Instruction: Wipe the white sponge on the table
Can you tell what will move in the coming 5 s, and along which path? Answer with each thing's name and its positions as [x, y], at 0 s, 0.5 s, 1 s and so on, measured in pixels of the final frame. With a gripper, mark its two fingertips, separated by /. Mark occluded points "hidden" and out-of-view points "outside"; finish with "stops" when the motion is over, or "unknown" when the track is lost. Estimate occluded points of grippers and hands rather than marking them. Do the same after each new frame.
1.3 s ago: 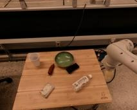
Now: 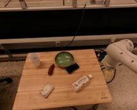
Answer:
robot's right gripper: [106, 79]/[102, 64] [103, 81]/[100, 65] [95, 84]/[92, 69] [86, 85]/[83, 70] [81, 88]/[76, 73] [72, 93]/[66, 77] [64, 98]/[57, 83] [63, 96]/[56, 82] [62, 96]/[55, 82] [60, 93]/[55, 84] [59, 91]/[56, 85]

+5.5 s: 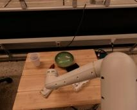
white sponge: [47, 90] [47, 90] [47, 90] [47, 90] [47, 90] [47, 90] [46, 91] [48, 91] [50, 89] [51, 88] [51, 88]
robot's right gripper: [58, 90]/[54, 84] [60, 94]/[53, 82] [60, 94]/[52, 81] [55, 91]/[46, 81] [55, 92]/[45, 83] [53, 93]/[46, 86] [50, 89]/[48, 88] [49, 88]/[49, 87] [53, 87]/[53, 86] [54, 85]/[54, 85] [54, 85]/[53, 84]

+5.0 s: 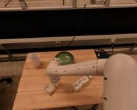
white sponge: [51, 88] [51, 87] [52, 87] [51, 88] [51, 87] [52, 87] [52, 87] [53, 88] [53, 89] [54, 89] [57, 89]
robot's right gripper: [54, 85]/[53, 84] [54, 84]/[53, 84] [55, 84]/[54, 83] [53, 84]/[53, 84] [54, 84]/[53, 83] [54, 84]/[53, 83] [54, 84]/[53, 83] [54, 84]/[54, 84] [55, 84]/[54, 84] [56, 86]/[55, 85] [58, 86]/[57, 86]

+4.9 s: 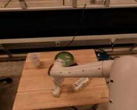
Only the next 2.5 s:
white sponge: [56, 90] [60, 89] [63, 88] stops
robot's right gripper: [58, 86]/[57, 86] [61, 85]/[60, 85] [65, 84]/[64, 83] [65, 84]/[65, 83] [64, 84]/[63, 84] [64, 84]/[63, 84]

